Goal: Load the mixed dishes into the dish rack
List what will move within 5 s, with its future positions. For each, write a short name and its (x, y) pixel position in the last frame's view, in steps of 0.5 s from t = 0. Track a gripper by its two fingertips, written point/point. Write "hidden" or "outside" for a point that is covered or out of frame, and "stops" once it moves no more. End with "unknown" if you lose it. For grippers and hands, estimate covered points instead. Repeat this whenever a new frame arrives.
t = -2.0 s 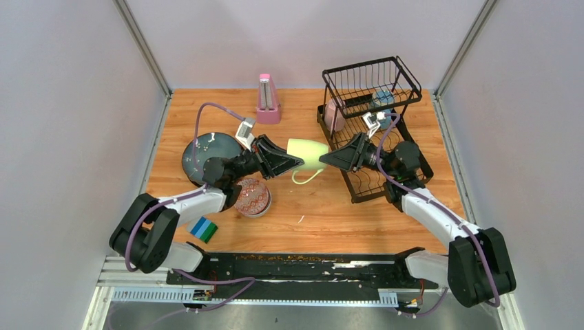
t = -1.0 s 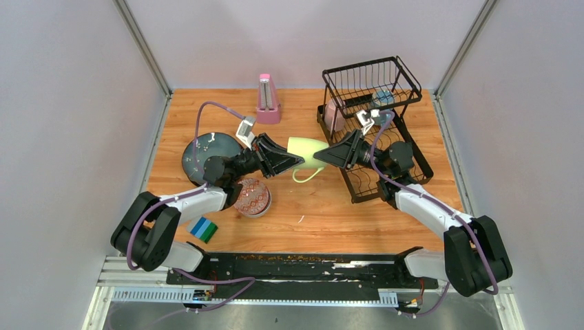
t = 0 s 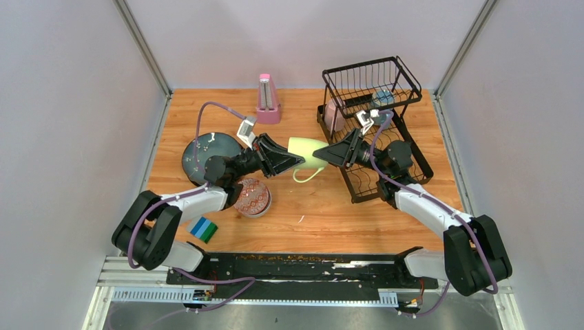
light green mug: (308, 155) (308, 155) (309, 155) (315, 155) (324, 156) (340, 159) (356, 162) (367, 163) stops
robot's left gripper: (305, 157)/(304, 158) (305, 156)/(305, 157) (306, 154)/(304, 159) (307, 151)/(306, 159) (303, 152)/(306, 164) (294, 155)/(304, 167) stops
robot's right gripper: (313, 152)/(313, 153) (313, 152)/(313, 153) (315, 151)/(316, 154) (319, 150)/(322, 154) (325, 151)/(331, 155) (338, 147)/(351, 151) (353, 154)/(373, 159) (359, 154)/(381, 158) (363, 155)/(384, 159) (362, 152)/(385, 157) (360, 150)/(386, 155)

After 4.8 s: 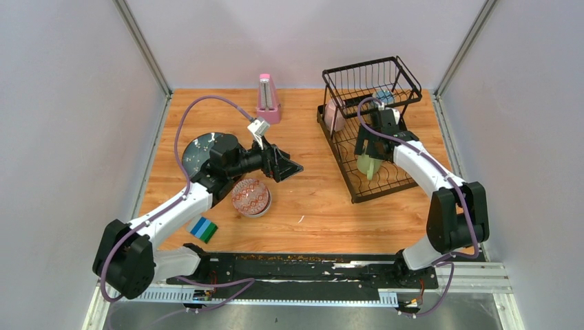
light green mug: (370, 162) (370, 162) (370, 160) (370, 149) (370, 138) (366, 131) (362, 128) (362, 126) stops
robot's right gripper: (360, 152)/(386, 157) (365, 148)/(386, 154) (369, 165)/(384, 173) (369, 151)/(378, 155) (368, 142)/(376, 146) (363, 135)/(372, 140) (360, 135)/(373, 141) (363, 133)/(373, 139) (361, 129)/(370, 135) (359, 131)/(370, 139) (374, 125)/(381, 134)

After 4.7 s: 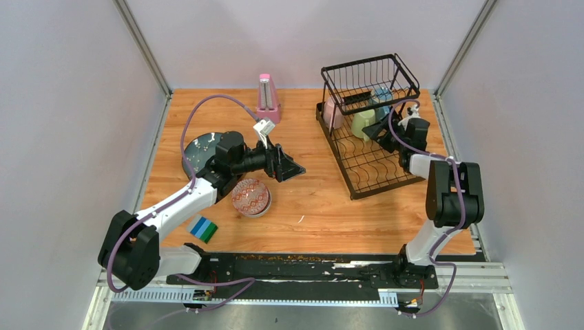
light green mug: (363, 124) (361, 122) (360, 120) (360, 120) (360, 120) (359, 121) (353, 123) (351, 130) stops
black wire dish rack: (371, 126) (371, 126) (371, 126) (371, 126) (371, 126) (371, 126) (364, 130) (362, 138) stops
robot's left gripper: (293, 160)/(305, 169) (293, 160)/(305, 169) (293, 160)/(305, 169) (284, 156)/(299, 165) (259, 147)/(280, 152) (255, 150)/(277, 153) (248, 156)/(271, 158) (241, 161)/(265, 162) (226, 179)/(251, 177) (225, 193)/(244, 190) (232, 197)/(242, 196)
robot's right gripper: (364, 129)/(375, 137) (373, 124)/(380, 133) (366, 125)/(373, 135) (366, 130)/(374, 141) (368, 139)/(378, 150) (333, 168)/(345, 173) (318, 185)/(331, 186) (315, 201)/(328, 199) (317, 180)/(334, 179) (313, 170)/(329, 169) (312, 171)/(327, 170)

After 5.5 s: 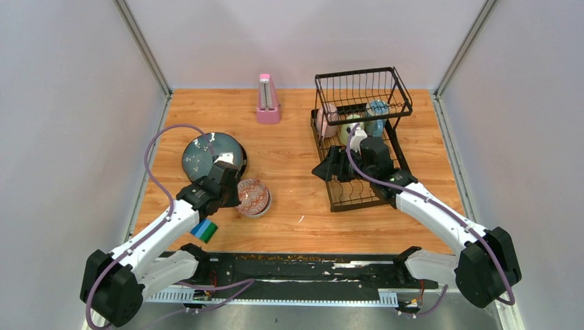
red and blue patterned bowl: (252, 197) (252, 197) (252, 197) (252, 197) (252, 195) (254, 190) (265, 178) (283, 167) (288, 161) (291, 159) (292, 158)
robot's left gripper: (233, 197)/(237, 197) (234, 196)/(236, 196) (235, 195)/(236, 195) (234, 195)/(235, 195) (236, 193)/(236, 193) (236, 193)/(237, 193) (254, 164)/(255, 164) (274, 164)/(274, 164) (279, 156)/(279, 156) stops
robot's right gripper: (312, 172)/(327, 171) (312, 172)/(327, 171) (312, 172)/(327, 172) (312, 172)/(327, 172) (311, 172)/(327, 171) (308, 173)/(326, 172) (300, 171)/(313, 170) (298, 167)/(306, 166) (297, 169)/(303, 170) (297, 168)/(302, 168) (297, 165)/(302, 164)

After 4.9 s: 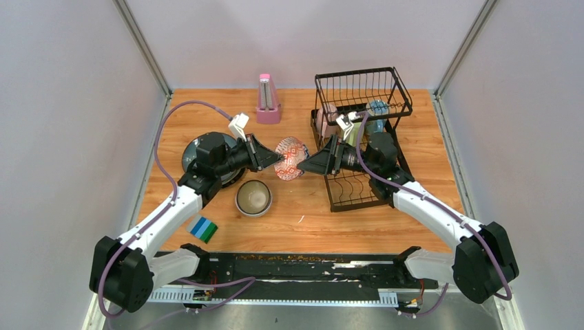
robot's left gripper: (282, 156)/(282, 156) (287, 155)/(287, 155) (287, 151)/(287, 151) (289, 147)/(289, 147) stops
robot's right gripper: (297, 166)/(302, 166) (297, 164)/(302, 163) (305, 164)/(310, 158) (310, 162)/(310, 158) (311, 161)/(307, 157) (307, 156)/(302, 153) (303, 156)/(299, 154) stops

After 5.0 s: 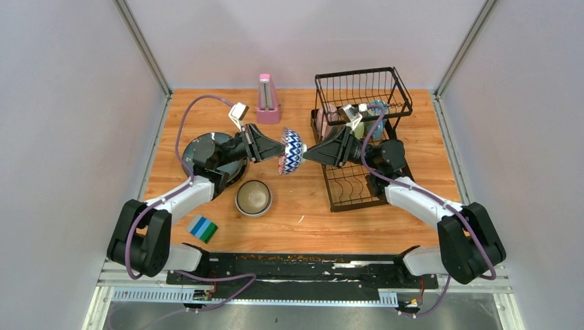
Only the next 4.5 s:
red and blue patterned bowl: (292, 151) (296, 159) (304, 161) (321, 161) (340, 161) (360, 160) (370, 161) (379, 162) (381, 160) (381, 158)
robot's left gripper: (290, 147)/(289, 147) (291, 149)/(290, 148) (289, 155)/(291, 153) (287, 158)/(291, 156) (286, 160)/(291, 158) (284, 162)/(289, 161) (280, 162)/(287, 161) (273, 164)/(282, 164) stops
robot's right gripper: (303, 153)/(300, 152) (306, 158)/(304, 159) (313, 160)/(312, 163) (334, 160)/(334, 163) (349, 164)/(354, 168) (365, 159)/(373, 166) (378, 157)/(389, 164) (382, 158)/(393, 165) (382, 153)/(393, 160) (383, 150)/(394, 157)

